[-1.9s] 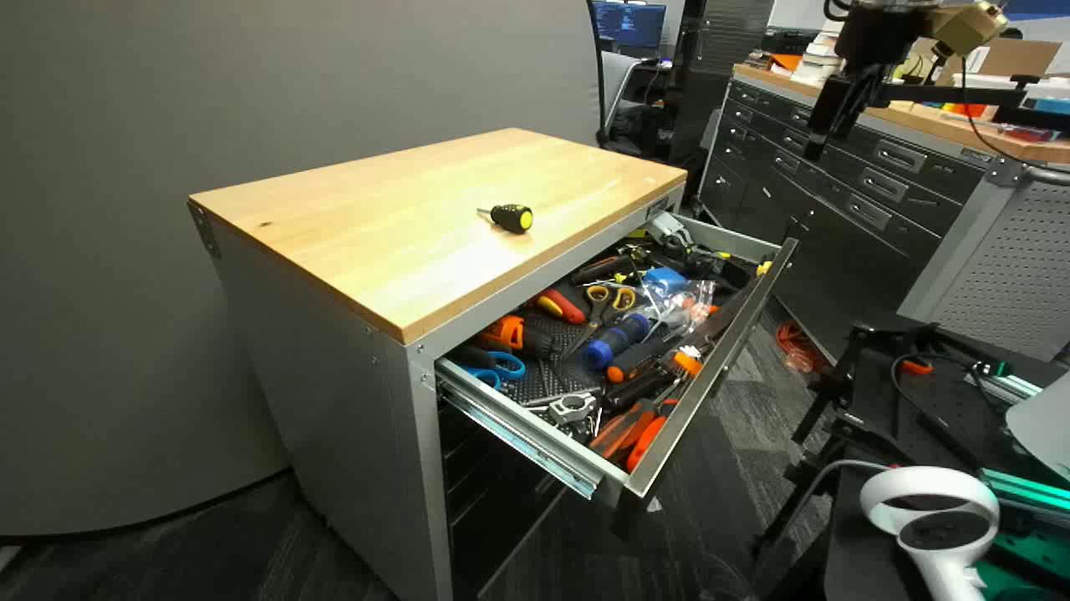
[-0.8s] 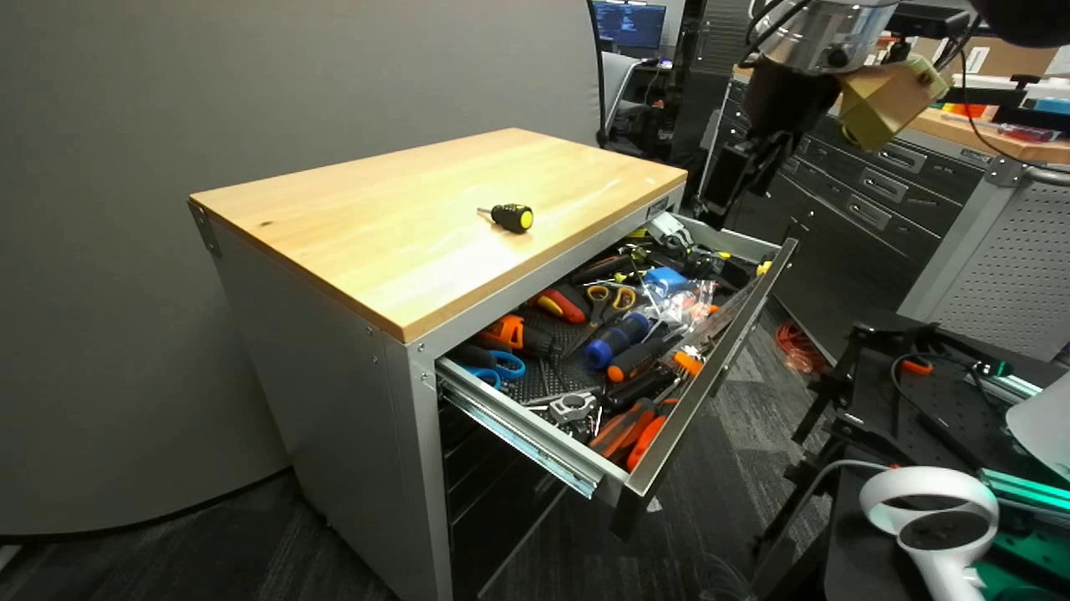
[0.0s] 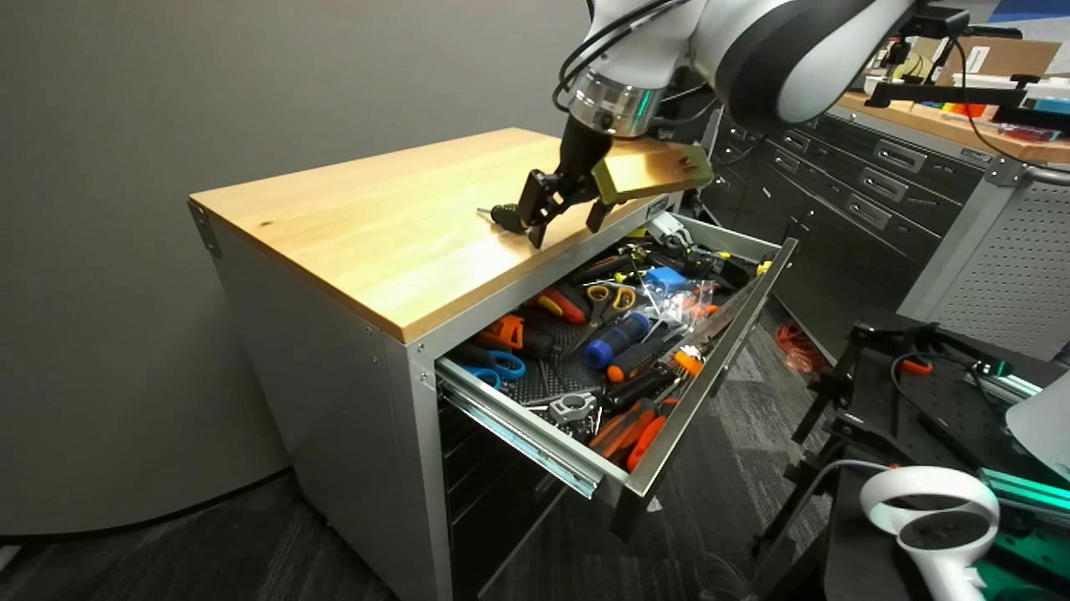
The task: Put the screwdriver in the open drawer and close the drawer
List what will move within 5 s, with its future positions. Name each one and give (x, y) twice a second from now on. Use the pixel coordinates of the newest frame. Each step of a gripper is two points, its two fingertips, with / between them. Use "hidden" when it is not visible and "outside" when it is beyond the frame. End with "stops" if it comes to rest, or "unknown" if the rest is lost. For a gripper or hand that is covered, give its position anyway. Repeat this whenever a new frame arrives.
stubby black and yellow screwdriver: (508, 217) (508, 217) (510, 217) (562, 217) (678, 250) (705, 292) (729, 311) (727, 311) (702, 311) (688, 307) (691, 308)
metal tool drawer with black front: (615, 342) (615, 342) (615, 342) (615, 342) (615, 342) (616, 342) (619, 344) (617, 343) (599, 336) (586, 329) (589, 331)
gripper: (589, 228)/(536, 242) (536, 221)/(481, 228) (525, 220)/(494, 224) (554, 221)/(535, 226) (680, 252)/(667, 264) (726, 271)/(698, 304) (811, 279)/(799, 321) (810, 284)/(795, 325) (769, 275)/(739, 319) (727, 234)/(686, 278) (741, 245)/(699, 289)

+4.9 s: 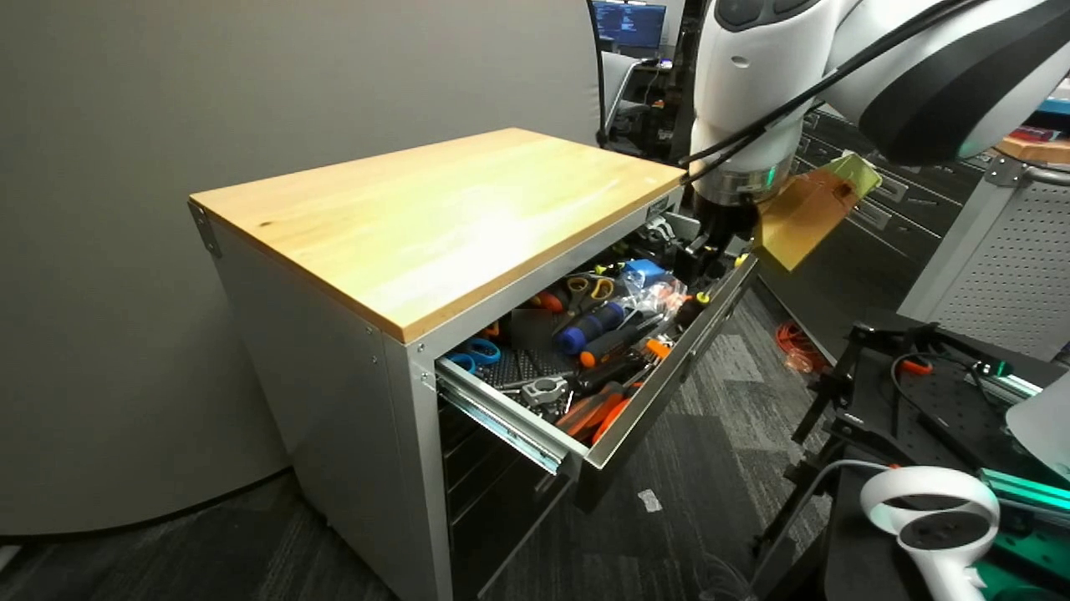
stubby black and yellow screwdriver: (690, 307) (694, 311) (697, 315) (693, 324) (688, 333) (688, 338) (707, 347) (743, 362) (761, 369) (753, 367) (720, 356)
metal tool drawer with black front: (588, 331) (593, 333) (598, 335) (601, 336) (603, 337) (605, 338) (621, 346) (652, 358) (665, 364) (659, 361) (634, 350)
gripper: (736, 237)/(694, 281) (748, 286)/(723, 317) (718, 301)/(713, 306) (692, 290)/(687, 295) (665, 269)/(644, 285) (691, 255)/(646, 290) (745, 286)/(719, 328) (794, 286)/(789, 331) (842, 267)/(853, 313) (847, 316)/(852, 352) (803, 357)/(801, 365)

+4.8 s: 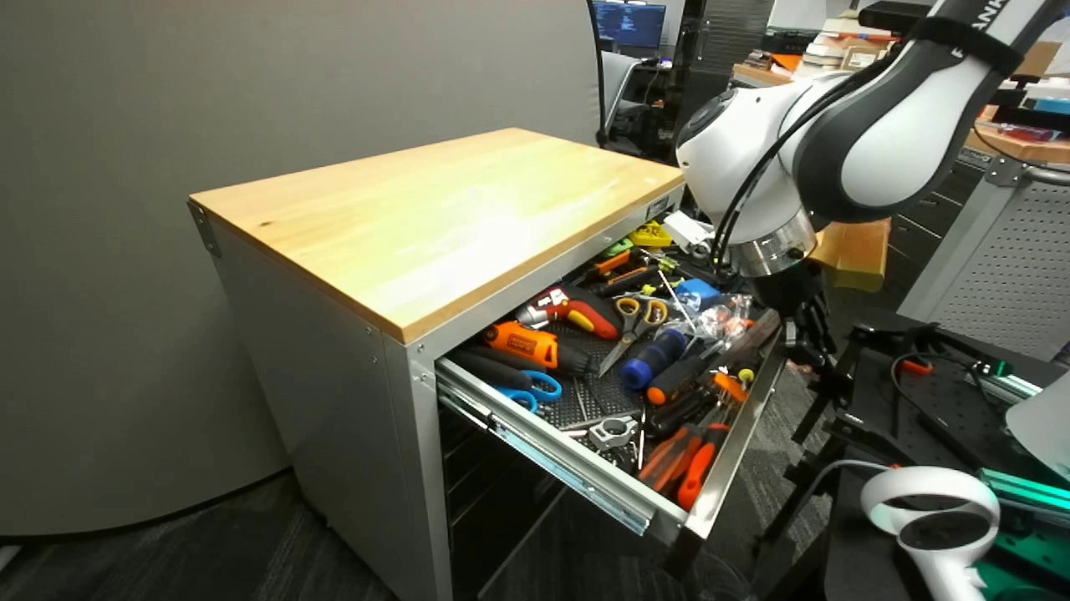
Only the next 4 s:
stubby black and yellow screwdriver: (742, 364) (688, 345) (633, 326) (597, 314) hidden hidden hidden hidden hidden
metal tool drawer with black front: (650, 357) (610, 339) (569, 321) (535, 306) (513, 296) (495, 288) stops
gripper: (826, 350)/(823, 370) (759, 358)/(759, 358) (698, 344)/(697, 344) (646, 319)/(646, 319) (603, 311)/(602, 312) (575, 321)/(574, 321) (557, 316)/(557, 316) (586, 320)/(566, 323) (674, 314)/(636, 339)

